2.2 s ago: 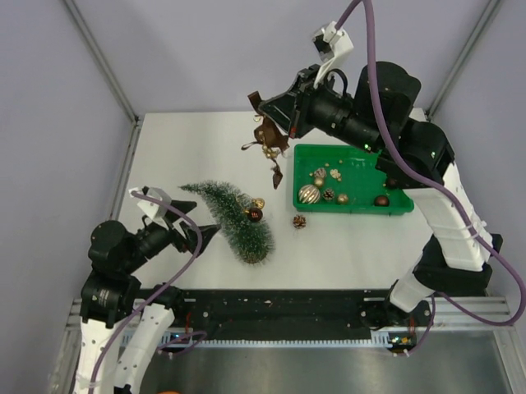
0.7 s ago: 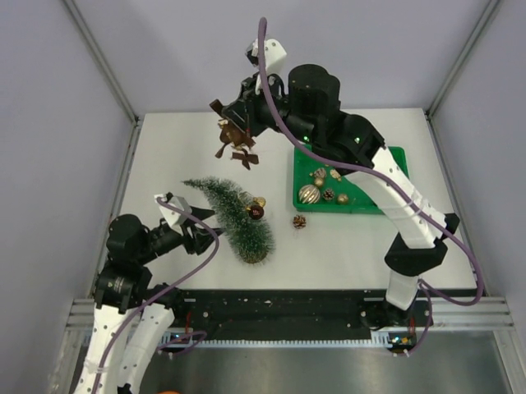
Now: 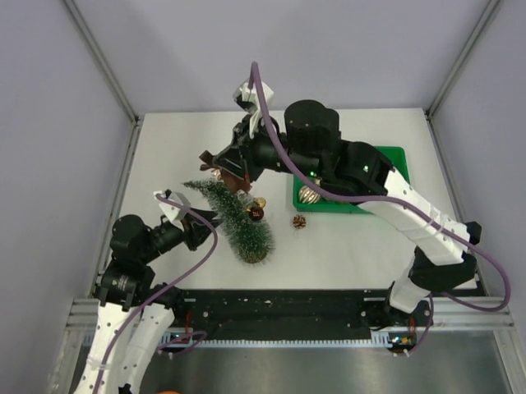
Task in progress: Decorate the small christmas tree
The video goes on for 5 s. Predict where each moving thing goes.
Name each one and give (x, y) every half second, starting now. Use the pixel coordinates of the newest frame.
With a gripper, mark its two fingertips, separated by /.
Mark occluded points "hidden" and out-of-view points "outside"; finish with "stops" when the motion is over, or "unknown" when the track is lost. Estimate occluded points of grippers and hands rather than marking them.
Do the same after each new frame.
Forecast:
brown ribbon garland with gold berries: (229, 176) (237, 220) (238, 217) (238, 213) (238, 210) stops
frosted pine cone: (328, 195) hidden hidden hidden (328, 195) (328, 195) (328, 195) (328, 195) (327, 196) (330, 192) (332, 180)
robot's left gripper: (217, 213)/(222, 218) (218, 213)/(221, 216) (219, 213)/(221, 217) (213, 212)/(218, 217) (203, 206)/(217, 222) (201, 207)/(219, 228) (195, 206)/(215, 231) (198, 212)/(217, 235) (199, 215)/(218, 236) stops
robot's right gripper: (213, 160)/(213, 160) (222, 212)/(223, 211) (217, 231)/(225, 223) (227, 228)/(235, 221) (235, 239)/(238, 236) (260, 224)/(272, 213) (324, 168)/(343, 169) (331, 187)/(347, 189) (323, 190)/(339, 191) (329, 189)/(335, 189) (332, 166)/(338, 167)

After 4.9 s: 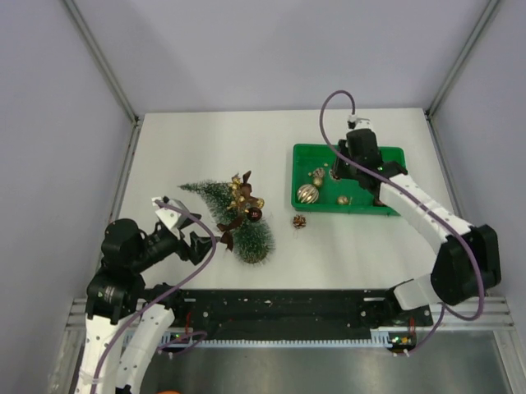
frosted pine cone: (334, 174) (321, 205) (292, 225) (282, 221) (271, 220) (268, 215) (270, 219) (266, 221) (267, 225) (275, 236) (281, 286)
robot's left gripper: (200, 216)/(219, 236) (206, 220)/(223, 239) (210, 220)/(226, 240) (212, 219)/(227, 240) (213, 220)/(227, 240) stops
robot's right gripper: (334, 166)/(340, 167) (317, 194)/(320, 194) (288, 217)/(291, 217) (282, 207)/(284, 209) (270, 209)/(271, 212) (268, 205)/(269, 207) (270, 209)/(271, 212) (266, 211)/(267, 213) (269, 216)/(269, 219) (273, 219)/(274, 222) (273, 221)/(277, 226)

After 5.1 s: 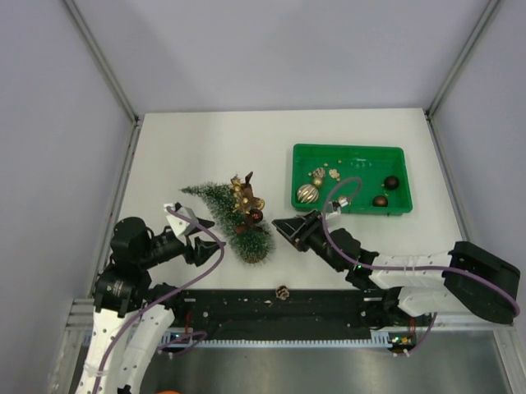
brown pine cone: (299, 222) hidden hidden hidden (295, 220) (282, 223) (274, 215) (270, 208) (272, 217) (274, 221) (274, 222)
robot's right gripper: (274, 221)/(278, 226) (289, 212)/(300, 218) (298, 225)/(319, 229) (293, 222)/(311, 225) (295, 221)/(301, 222) (282, 233)/(286, 233) (273, 218)/(276, 219) (267, 214)/(270, 215) (270, 222)/(273, 224) (271, 226)/(275, 228) (271, 227)/(275, 230)

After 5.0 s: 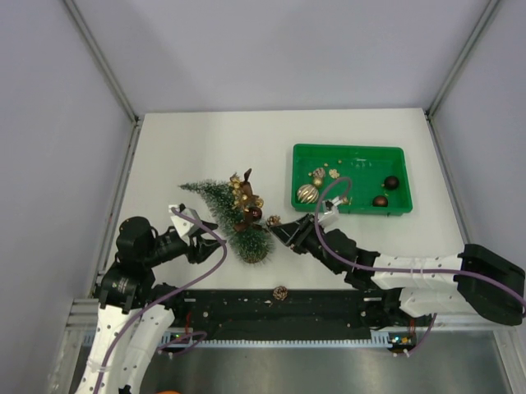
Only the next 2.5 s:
brown ribbon garland with gold berries: (245, 201) (246, 200) (245, 201) (245, 201) (238, 198) (219, 190)
small frosted christmas tree: (236, 220) (237, 219) (236, 220) (236, 220) (232, 217) (220, 210)
brown pine cone: (274, 222) hidden (284, 244) stops
robot's left gripper: (217, 226)/(225, 239) (217, 226)/(225, 239) (212, 222)/(225, 242) (186, 216)/(207, 234) (156, 207)/(189, 213) (130, 209)/(159, 201)
robot's right gripper: (271, 227)/(275, 230) (272, 232)/(277, 235) (282, 233)/(292, 236) (296, 221)/(318, 225) (326, 191)/(355, 198) (341, 188)/(372, 194)

